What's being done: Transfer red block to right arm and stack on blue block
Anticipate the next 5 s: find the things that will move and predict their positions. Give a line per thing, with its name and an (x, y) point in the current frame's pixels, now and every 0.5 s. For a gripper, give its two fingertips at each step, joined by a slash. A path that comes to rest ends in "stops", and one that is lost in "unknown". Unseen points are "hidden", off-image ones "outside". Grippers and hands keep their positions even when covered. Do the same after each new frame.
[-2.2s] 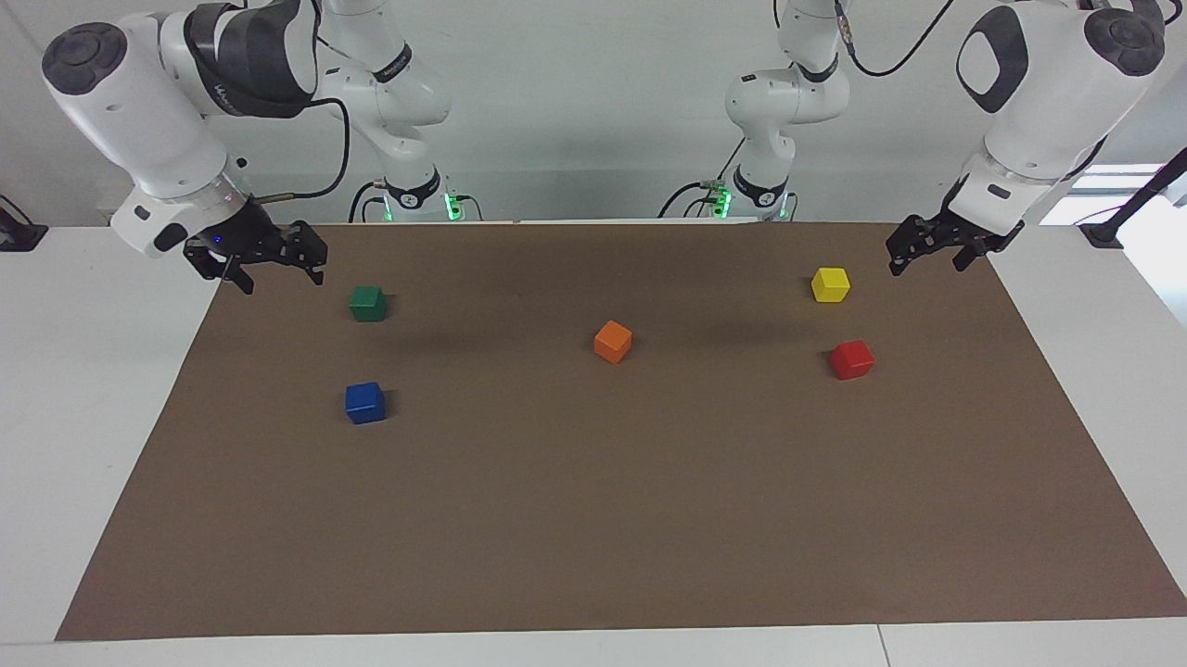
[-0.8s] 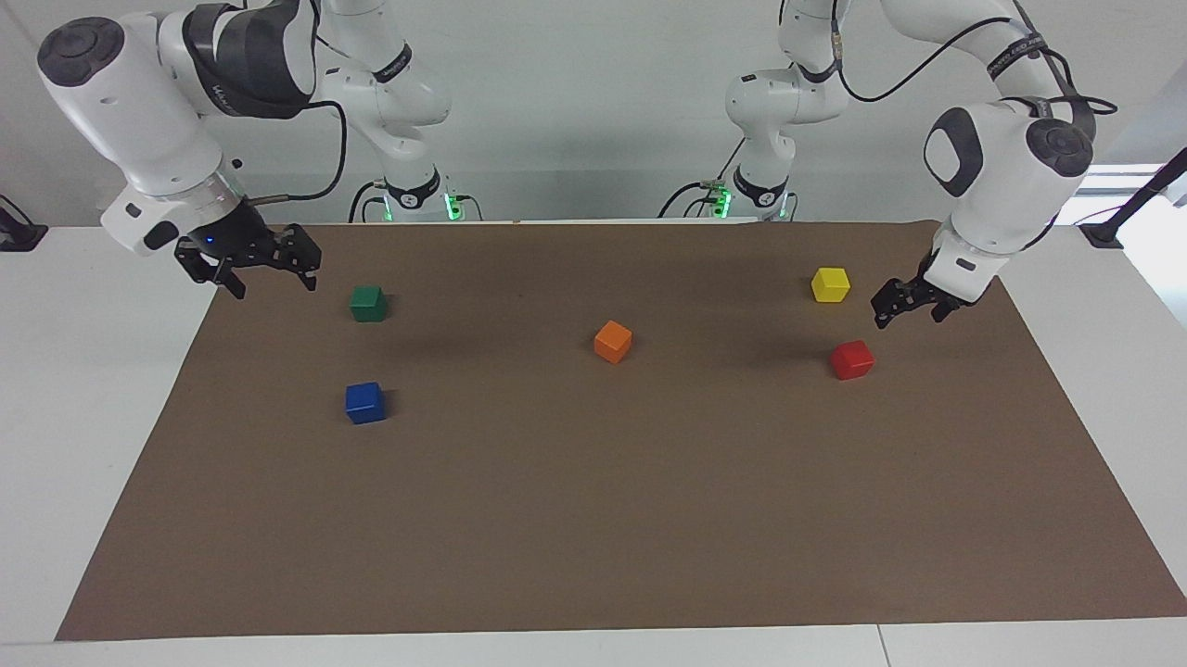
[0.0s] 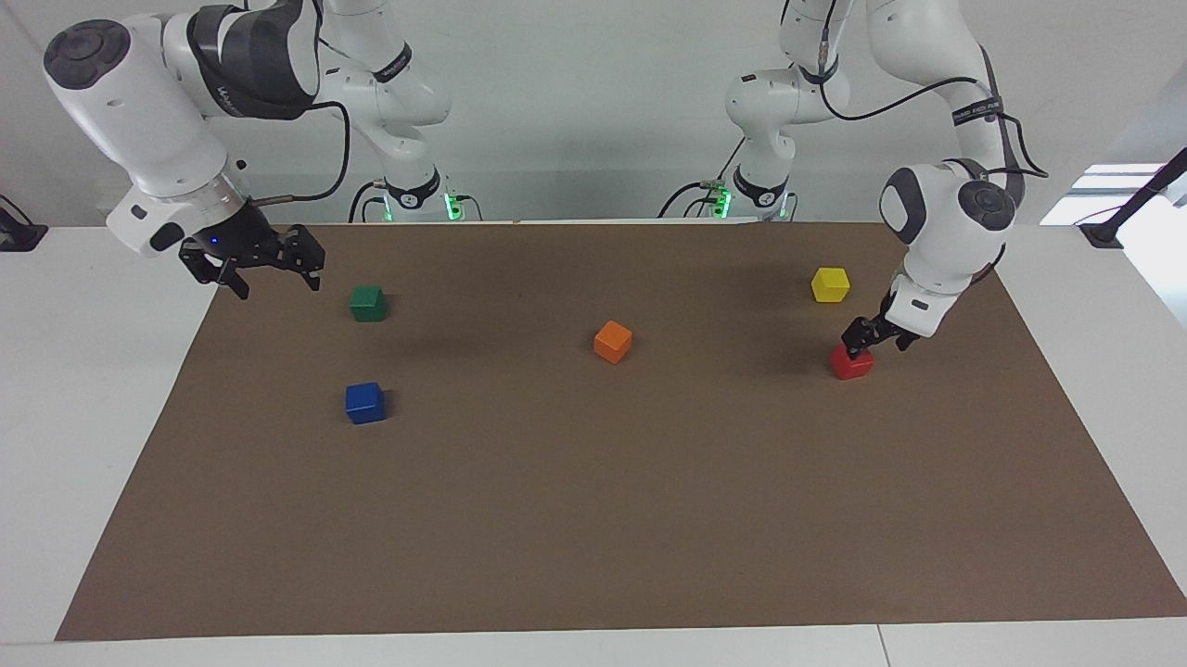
red block: (851, 359) (851, 359) (853, 359) (840, 350) (826, 340) (783, 295) (735, 272) (667, 282) (623, 274) (593, 265) (584, 259)
robot's left gripper: (852, 357)/(898, 348) (841, 361)/(883, 349) (834, 365)/(874, 353) (839, 367)/(859, 356) (818, 353)/(827, 334) (776, 303)/(776, 279) (740, 292)/(733, 266) (664, 300)/(653, 274) (625, 297)/(613, 269) (589, 283)/(579, 256) (581, 279)/(572, 252)
robot's right gripper: (247, 292)/(313, 285) (249, 293)/(314, 285) (250, 293)/(315, 285) (262, 298)/(326, 289) (391, 310)/(430, 279) (467, 296)/(475, 253) (495, 300)/(474, 262) (514, 296)/(485, 261) (544, 293)/(516, 260) (575, 293)/(550, 261) (596, 296)/(574, 264)

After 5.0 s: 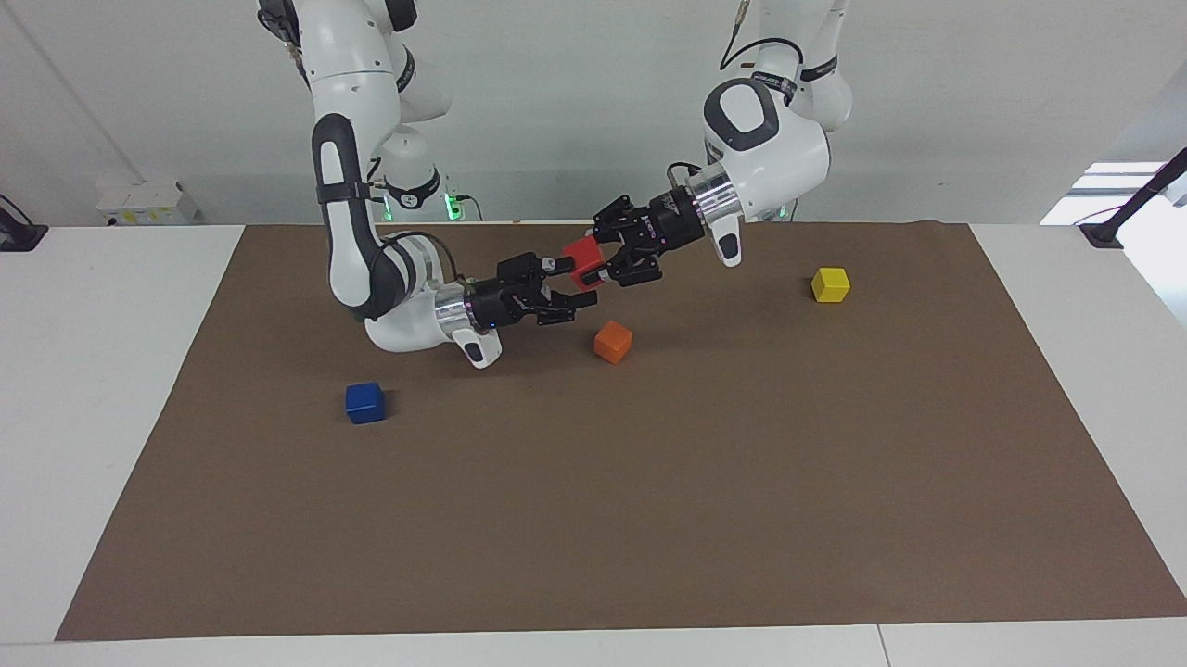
red block: (584, 259) (584, 259) (588, 264) (590, 271) (592, 282) (585, 282) (536, 295) (449, 315) (366, 331) (332, 366) (346, 391)
robot's left gripper: (581, 279)/(572, 252) (582, 279)/(572, 252) (587, 284)/(577, 257) (588, 285)/(579, 258) (619, 295)/(599, 249) (736, 313)/(716, 271) (821, 311)/(813, 276) (847, 302)/(886, 294) (875, 295)/(929, 301) (894, 263)/(953, 270) (878, 260)/(937, 268)
robot's right gripper: (596, 296)/(574, 264) (599, 296)/(579, 267) (600, 291)/(587, 272) (601, 293)/(589, 273) (600, 306)/(590, 287) (592, 306)/(585, 288) (543, 312)/(550, 296) (426, 342)/(447, 331) (347, 342)/(381, 336) (306, 381)/(345, 377) (328, 406)/(364, 402)

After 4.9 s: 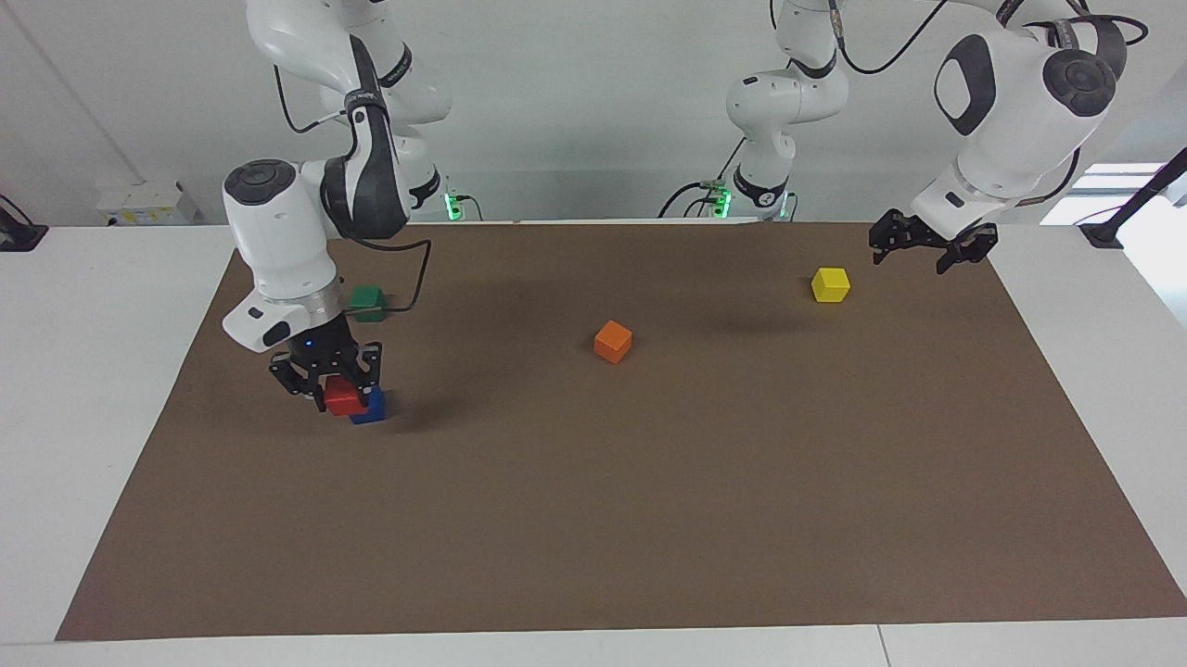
robot's left gripper: (880, 260)/(939, 268) (883, 260)/(941, 268) (890, 275)/(952, 284) (888, 281)/(950, 290) (891, 286)/(955, 294) (899, 285)/(962, 293) stops
robot's right gripper: (324, 406)/(360, 402) (334, 396)/(369, 393) (326, 399)/(361, 395) (328, 402)/(363, 398) (333, 404)/(366, 400) (336, 402)/(369, 398) (337, 403)/(370, 399) (337, 403)/(370, 398) (336, 403)/(371, 398) (323, 400)/(380, 392) (327, 391)/(383, 383)

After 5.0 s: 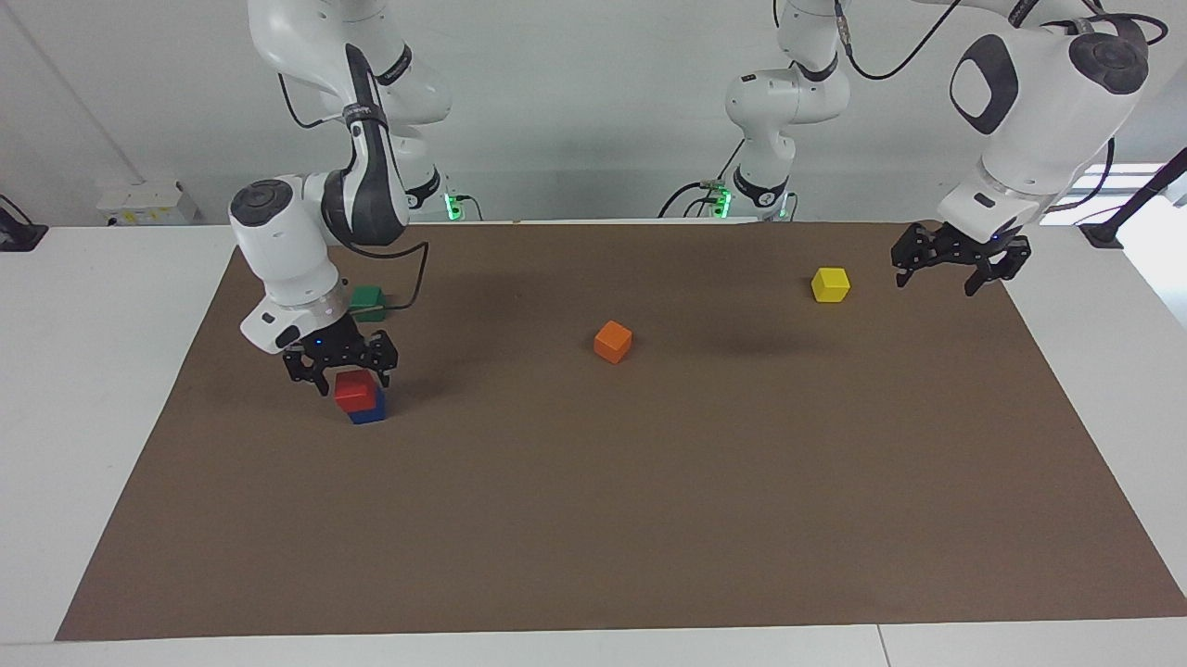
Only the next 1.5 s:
robot's right gripper: (327, 392)/(383, 384) (319, 345)/(378, 338) (270, 269)/(335, 264) (258, 262)/(325, 258)

